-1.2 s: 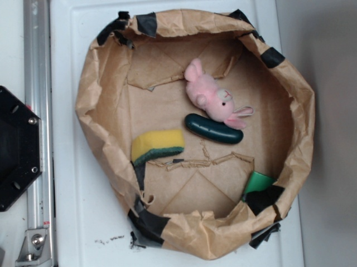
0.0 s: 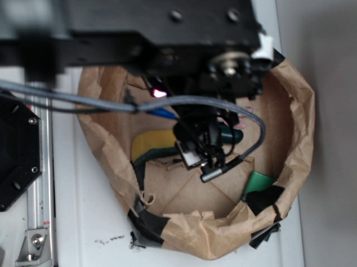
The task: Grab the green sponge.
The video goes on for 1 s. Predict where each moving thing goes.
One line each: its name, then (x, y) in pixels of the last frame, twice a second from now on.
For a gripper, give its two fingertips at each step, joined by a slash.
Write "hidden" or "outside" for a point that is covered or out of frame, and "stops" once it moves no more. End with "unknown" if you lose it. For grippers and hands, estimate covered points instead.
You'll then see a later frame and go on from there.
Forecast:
black robot gripper: (180, 129)/(215, 114) (152, 139)/(185, 145) (147, 145)/(178, 151)

